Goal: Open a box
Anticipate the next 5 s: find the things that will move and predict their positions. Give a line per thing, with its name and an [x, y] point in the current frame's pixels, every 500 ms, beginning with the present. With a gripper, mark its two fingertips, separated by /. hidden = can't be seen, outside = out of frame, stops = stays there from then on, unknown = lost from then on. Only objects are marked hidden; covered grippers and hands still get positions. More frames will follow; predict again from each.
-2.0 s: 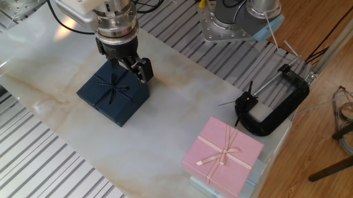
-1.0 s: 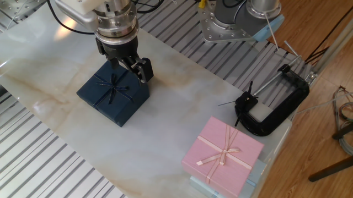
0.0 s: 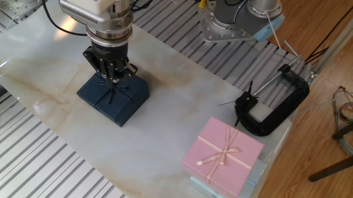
gripper: [111, 83]/[111, 83] [111, 84]/[110, 83] [112, 83]/[111, 83] [113, 81]/[113, 81] [121, 80]/[121, 80] [122, 80]/[122, 80] [124, 80]/[123, 79] [130, 83]/[116, 76] [128, 76]/[112, 72] [124, 71]/[110, 70] [114, 78]/[99, 79]

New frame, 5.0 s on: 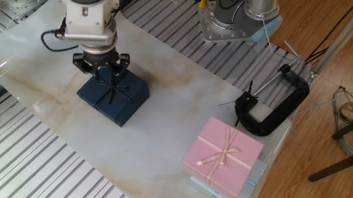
gripper: [114, 77]/[99, 77] [114, 81]/[99, 82] [107, 87]/[93, 89] [110, 87]/[97, 89] [114, 89]/[101, 90] [117, 88]/[104, 89] [120, 84]/[108, 85] [119, 82]/[108, 84] [118, 83]/[107, 85] stops

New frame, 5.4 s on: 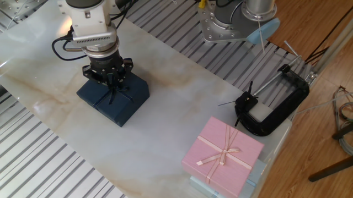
dark blue box lid with bow: [113, 90] [113, 91] [115, 89] [115, 84] [113, 80] [115, 80] [123, 86] [126, 100] [130, 109] [133, 112] [136, 118]
gripper: [120, 85]/[110, 87] [115, 89]/[114, 89] [117, 87]/[116, 87] [114, 77]/[114, 77] [112, 74]/[112, 74] [118, 76]/[118, 77] [122, 80]/[122, 80] [126, 97]/[126, 97] [130, 105]/[130, 105] [134, 110]/[133, 110] [137, 116]/[136, 116]

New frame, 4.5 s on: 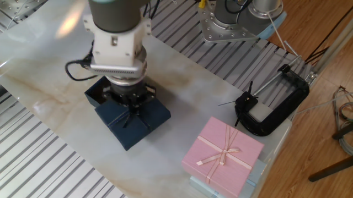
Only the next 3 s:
dark blue box lid with bow: [133, 112] [136, 118] [137, 116] [138, 114] [142, 121] stops
gripper: [132, 108]/[132, 108] [136, 116]/[136, 116] [138, 112]/[137, 112] [139, 111]/[137, 111] [146, 111]/[129, 111] [138, 104]/[129, 104] [131, 99]/[131, 99]

